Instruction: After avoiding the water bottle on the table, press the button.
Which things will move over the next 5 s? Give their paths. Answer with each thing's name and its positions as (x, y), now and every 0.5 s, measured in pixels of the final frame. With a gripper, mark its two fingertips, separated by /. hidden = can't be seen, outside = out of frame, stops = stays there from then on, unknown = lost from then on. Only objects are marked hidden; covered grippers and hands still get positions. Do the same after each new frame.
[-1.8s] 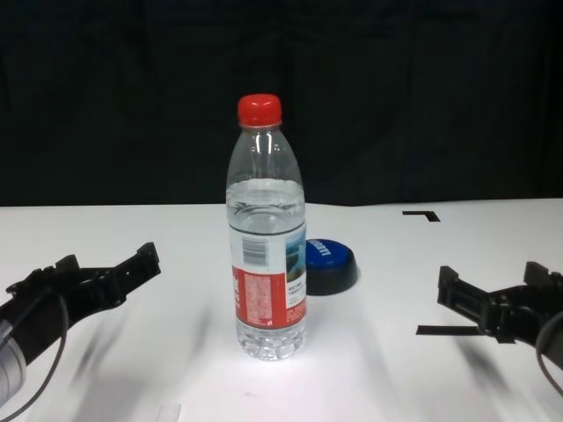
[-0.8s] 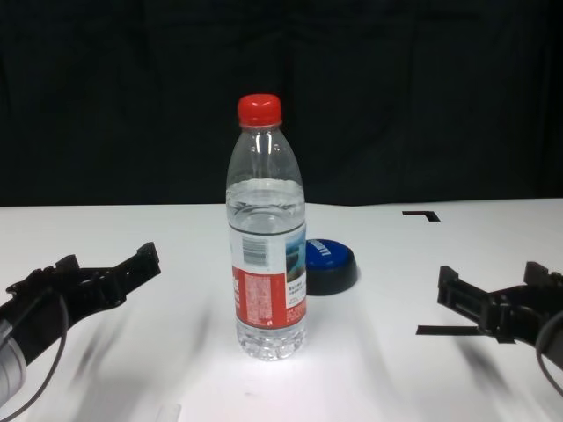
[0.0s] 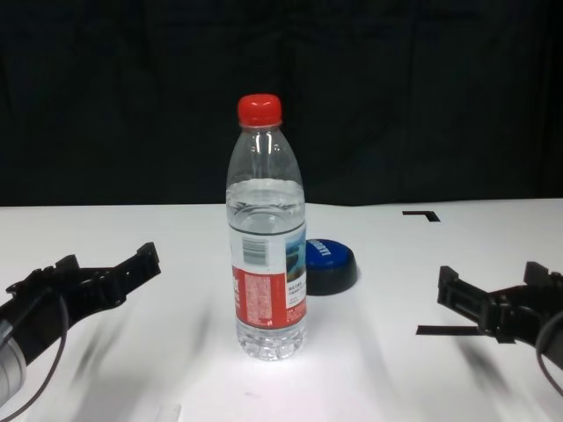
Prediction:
robot's left gripper: (37, 236)/(119, 243) (32, 224)/(115, 234) (29, 212)/(115, 228) (24, 203)/(112, 226) (21, 202)/(110, 230) (30, 209)/(119, 239) (55, 209)/(141, 241) (82, 207)/(165, 240) (105, 205)/(185, 238) (127, 199)/(204, 232) (140, 191)/(214, 224)

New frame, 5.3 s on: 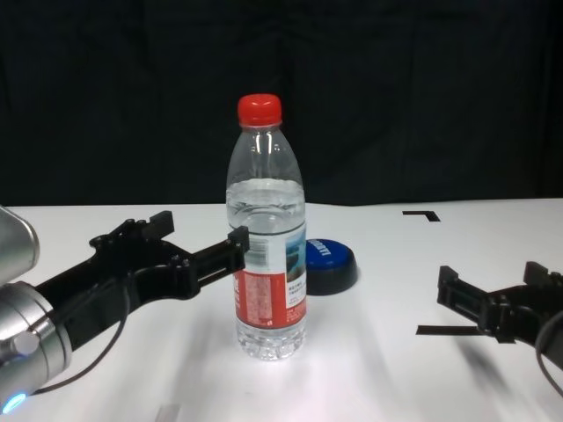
robot's left gripper: (145, 187)/(219, 221) (150, 186)/(222, 219) (147, 186)/(219, 219) (109, 183)/(186, 216) (48, 181)/(134, 213) (6, 184)/(98, 216) outside/(77, 222) outside/(70, 235) outside/(74, 242) outside/(84, 234) (6, 194)/(94, 224)

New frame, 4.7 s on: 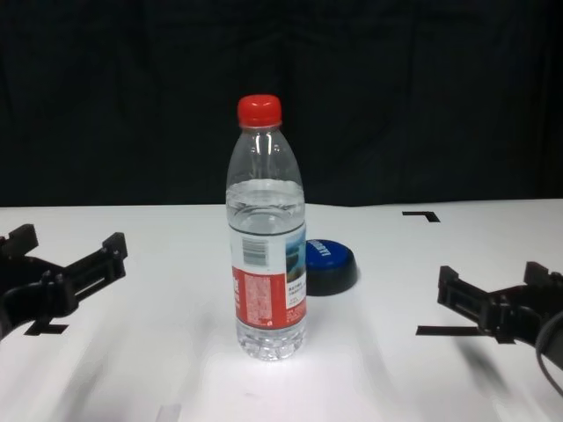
robot's left gripper: outside/(88, 229) (10, 191)/(96, 221) (17, 190)/(100, 221) (19, 189)/(99, 219) (29, 183)/(105, 212) (41, 177)/(114, 206) (56, 173)/(126, 203) (72, 168)/(139, 199) (85, 166)/(150, 196) (97, 165)/(160, 194) (110, 163)/(172, 192)

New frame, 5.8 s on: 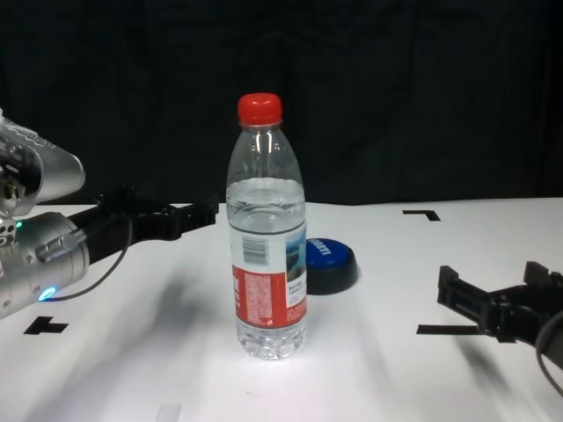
robot's left gripper: (133, 161)/(193, 189) (147, 160)/(205, 188) (159, 160)/(216, 187) (168, 160)/(225, 187) (176, 160)/(232, 186) (185, 161)/(240, 187) (183, 161)/(239, 187) (155, 156)/(213, 182) (123, 153)/(184, 179) (87, 152)/(153, 178) (54, 152)/(126, 178)

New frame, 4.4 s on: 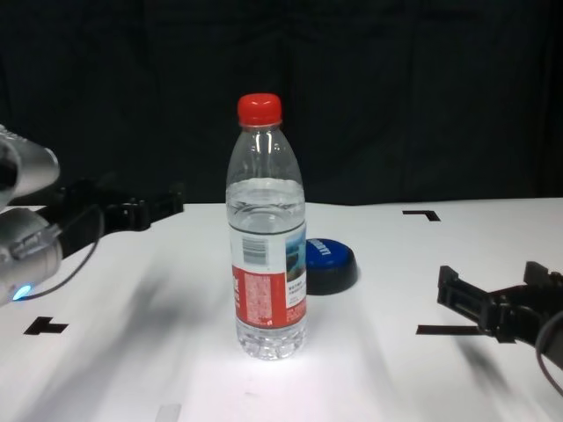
robot's left gripper: (94, 152)/(160, 178) (60, 152)/(131, 178) (31, 151)/(107, 178) (8, 157)/(89, 184) outside/(73, 194) outside/(56, 204) outside/(47, 219) outside/(41, 231) outside/(38, 240) outside/(38, 245) outside/(39, 246)

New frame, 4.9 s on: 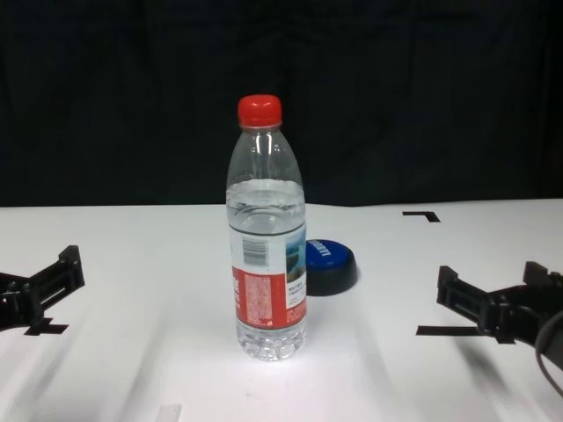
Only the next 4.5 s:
robot's right gripper: (443, 256)/(525, 254) (443, 255)/(524, 254) (440, 245)/(522, 242) (437, 214)/(518, 210) (432, 184)/(511, 178) (419, 173)/(494, 164) (399, 169)/(470, 159) (374, 168)/(442, 157) (354, 171)/(419, 160) (333, 175)/(396, 163)

